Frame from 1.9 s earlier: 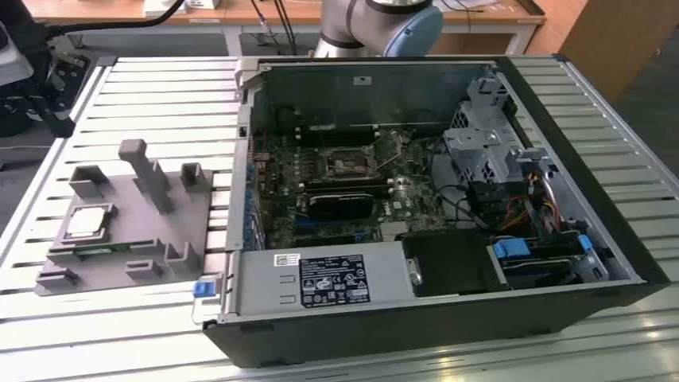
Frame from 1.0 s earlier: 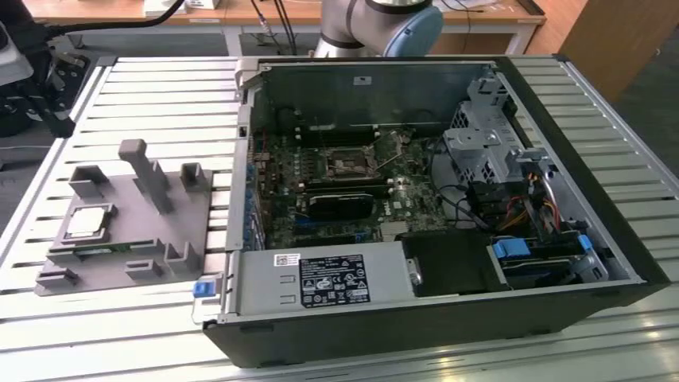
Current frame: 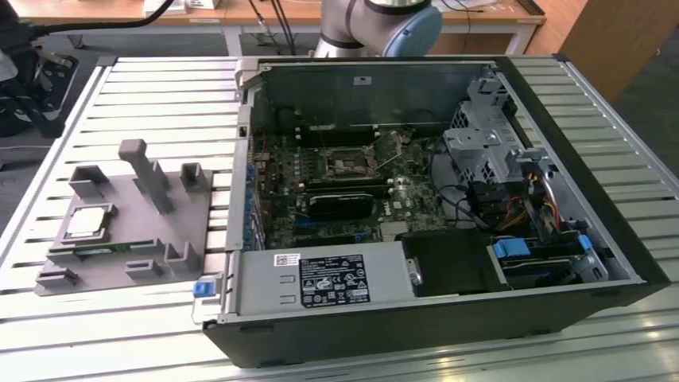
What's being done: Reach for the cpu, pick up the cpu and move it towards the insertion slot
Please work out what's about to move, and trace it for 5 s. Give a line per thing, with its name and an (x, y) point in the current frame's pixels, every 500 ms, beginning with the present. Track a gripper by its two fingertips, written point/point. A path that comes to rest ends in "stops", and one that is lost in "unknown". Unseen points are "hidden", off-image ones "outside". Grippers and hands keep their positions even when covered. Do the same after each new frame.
gripper: (60, 129)/(59, 129) (47, 129)/(46, 129) (35, 130)/(34, 130) (30, 132)/(29, 132) (29, 141)/(28, 141) (31, 149)/(30, 149) (38, 155)/(32, 156) (52, 161)/(25, 162) (62, 165)/(21, 168) (72, 168)/(14, 172) (78, 172)/(16, 176)

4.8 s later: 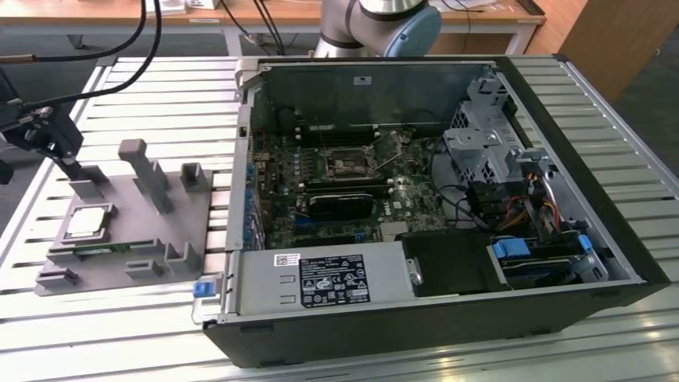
gripper: (76, 170)/(14, 174) (80, 175)/(19, 179) (83, 180)/(23, 184) (86, 184)/(26, 188) (88, 189)/(29, 193) (92, 193)/(33, 198) (95, 196)/(37, 201) (97, 199)/(40, 204) (99, 201)/(42, 206) (101, 204)/(45, 209) (104, 207)/(49, 213)

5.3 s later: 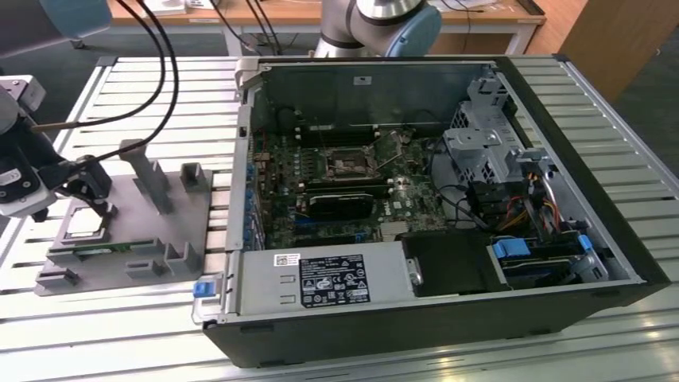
gripper: (105, 208)/(50, 214) (107, 211)/(52, 216) (108, 213)/(55, 218) (110, 215)/(57, 220) (112, 215)/(59, 220) (113, 216)/(61, 221) (115, 216)/(63, 221) (114, 217)/(68, 221) (110, 218)/(73, 222) stops

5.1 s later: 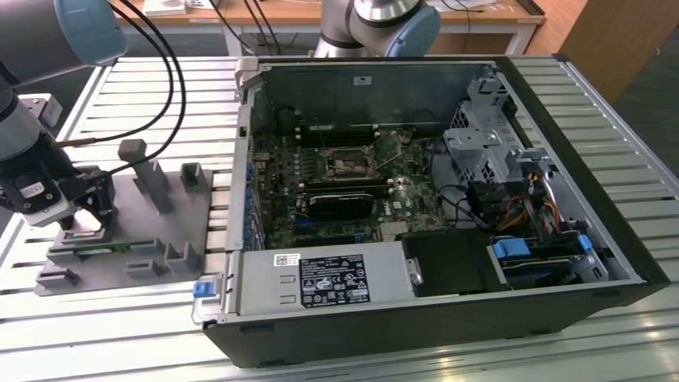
silver square CPU: (86, 222) (85, 221) (82, 216) (81, 215) (80, 215) (79, 213) (77, 211) (75, 210) stops
gripper: (110, 218)/(74, 222) (108, 218)/(76, 222) (105, 214)/(72, 218) (104, 213)/(71, 217) (104, 213)/(71, 216) (103, 212)/(70, 215) (100, 209)/(67, 212) (98, 206)/(64, 210) stops

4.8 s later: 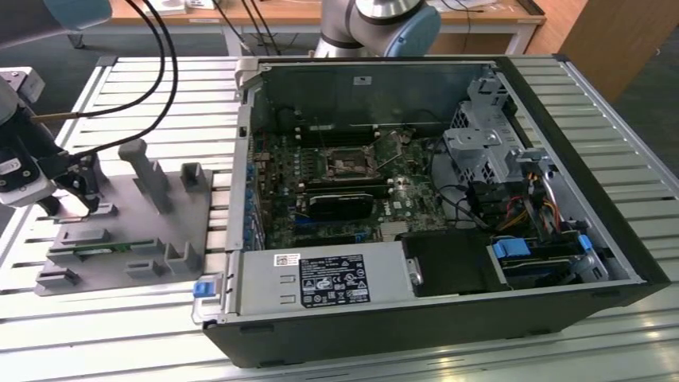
silver square CPU: (72, 207) (71, 206) (70, 204) (68, 202) (64, 198) (60, 193) (56, 189) (53, 186) (50, 182) (47, 179) (45, 176)
gripper: (96, 204)/(62, 207) (95, 203)/(61, 206) (94, 201)/(59, 204) (92, 199)/(57, 202) (89, 195)/(54, 198) (86, 191)/(50, 194) (82, 187)/(46, 190) (79, 183)/(42, 186) (76, 179)/(39, 182) (73, 176)/(35, 179) (70, 171)/(31, 175)

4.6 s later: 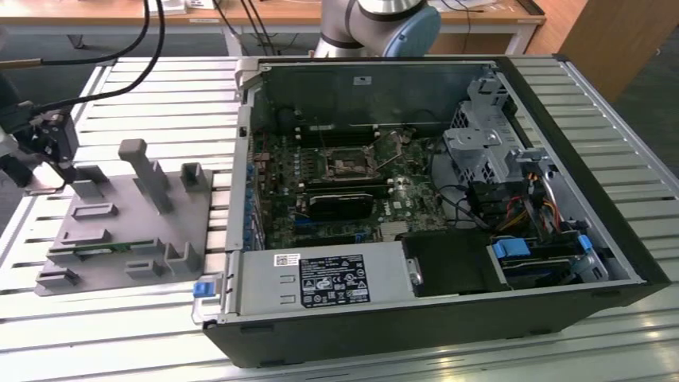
silver square CPU: (47, 178) (44, 176) (42, 173) (40, 171) (38, 170) (36, 168) (34, 166) (31, 164) (29, 162) (25, 158) (21, 153)
gripper: (73, 175)/(35, 178) (69, 171)/(31, 174) (67, 169)/(28, 172) (66, 167)/(27, 170) (65, 166)/(25, 169) (63, 164)/(24, 167) (62, 162)/(22, 165) (60, 160)/(20, 163) (58, 157)/(17, 160) (55, 154)/(14, 157) (50, 148)/(8, 151)

